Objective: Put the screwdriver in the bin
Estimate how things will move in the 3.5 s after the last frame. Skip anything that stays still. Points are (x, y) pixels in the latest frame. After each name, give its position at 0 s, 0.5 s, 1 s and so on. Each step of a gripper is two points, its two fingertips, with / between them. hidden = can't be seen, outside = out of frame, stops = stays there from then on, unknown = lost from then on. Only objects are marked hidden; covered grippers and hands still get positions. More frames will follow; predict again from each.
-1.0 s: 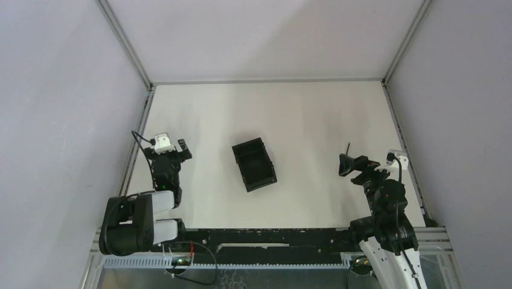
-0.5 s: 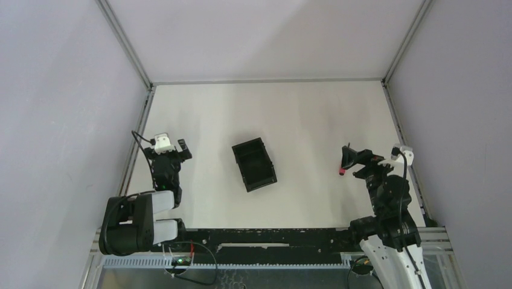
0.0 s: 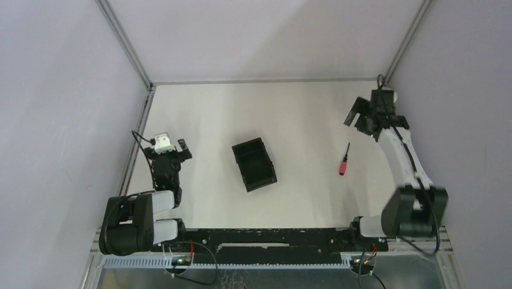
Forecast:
red-handled screwdriver: (345, 160) (345, 160) (346, 138) (320, 133) (265, 151) (256, 162) (256, 167) (255, 168)
right gripper: (346, 125)/(366, 132) (340, 159)/(348, 161) (342, 138)/(347, 139) (319, 133)/(323, 133) (262, 152)/(266, 150) (253, 163)/(257, 161) (250, 162)/(260, 156) (265, 160)/(279, 152)

